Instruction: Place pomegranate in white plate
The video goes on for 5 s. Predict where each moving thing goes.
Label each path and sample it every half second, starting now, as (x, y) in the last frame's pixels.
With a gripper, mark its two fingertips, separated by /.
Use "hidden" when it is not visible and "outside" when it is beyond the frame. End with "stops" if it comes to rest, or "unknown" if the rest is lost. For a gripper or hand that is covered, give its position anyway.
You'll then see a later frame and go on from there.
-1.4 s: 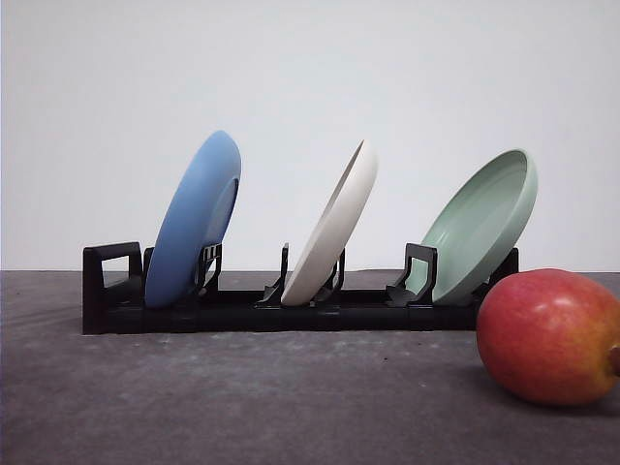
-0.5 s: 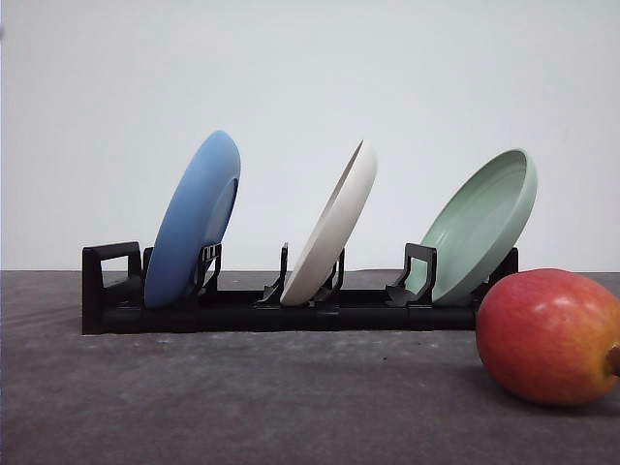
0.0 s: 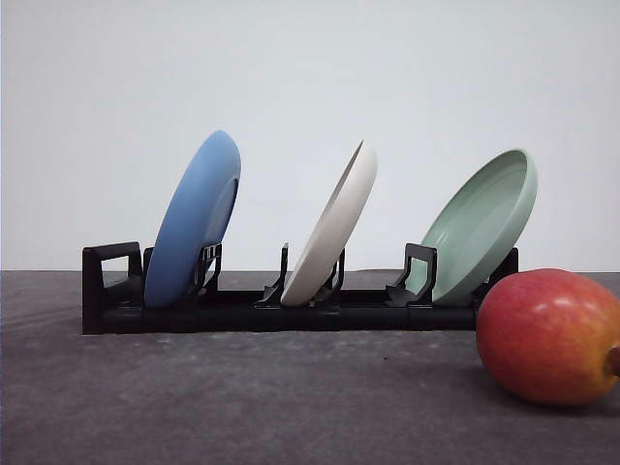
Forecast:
white plate: (329, 223) (329, 223) (329, 223) (329, 223) (328, 222) (327, 221) (309, 169) (264, 77) (210, 133) (198, 331) (202, 371)
left gripper: outside outside outside (269, 97)/(341, 44) (303, 126)/(353, 95) (336, 155)/(366, 147) (356, 172)/(373, 177) outside (275, 85)/(292, 103) (282, 331)/(296, 354) (260, 350)/(339, 433)

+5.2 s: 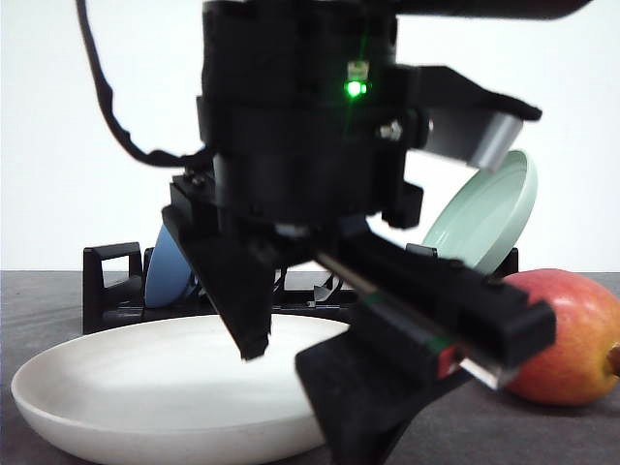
red pomegranate: (550, 336) (550, 336) (550, 336) (551, 336) (423, 250) (302, 241) (242, 321) (230, 330) stops
right gripper: outside outside (512, 225)/(602, 265) (500, 333)/(585, 326) (370, 263)/(463, 265) (241, 257)/(350, 263) (175, 351)/(298, 337) (161, 314)/(292, 315) (407, 41)/(475, 85) outside outside

